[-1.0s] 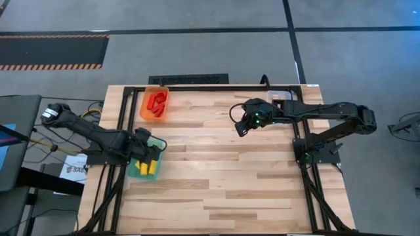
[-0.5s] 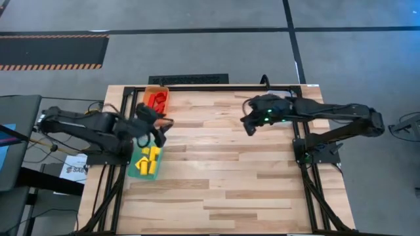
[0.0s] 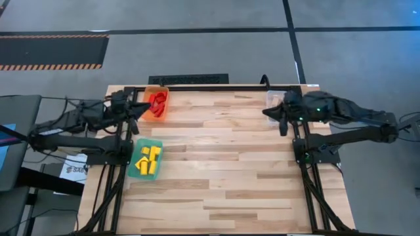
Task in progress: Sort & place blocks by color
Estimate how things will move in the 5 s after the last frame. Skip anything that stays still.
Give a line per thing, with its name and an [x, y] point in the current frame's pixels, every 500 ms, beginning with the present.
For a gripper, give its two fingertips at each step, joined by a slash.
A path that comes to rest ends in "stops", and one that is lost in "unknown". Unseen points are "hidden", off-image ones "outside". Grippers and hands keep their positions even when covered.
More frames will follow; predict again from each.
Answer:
robot's left gripper: [153, 104]/[153, 105] [160, 117]/[160, 117] [155, 114]/[155, 114] [162, 120]/[162, 120] [166, 130]/[166, 130] [167, 130]/[167, 130] [168, 132]/[168, 132] [167, 130]/[167, 130] [167, 141]/[167, 141] [167, 131]/[167, 131] [167, 131]/[167, 131]
robot's right gripper: [260, 113]/[260, 113] [264, 116]/[264, 116] [267, 122]/[267, 122] [264, 125]/[264, 125] [262, 129]/[262, 129] [261, 134]/[261, 133] stops

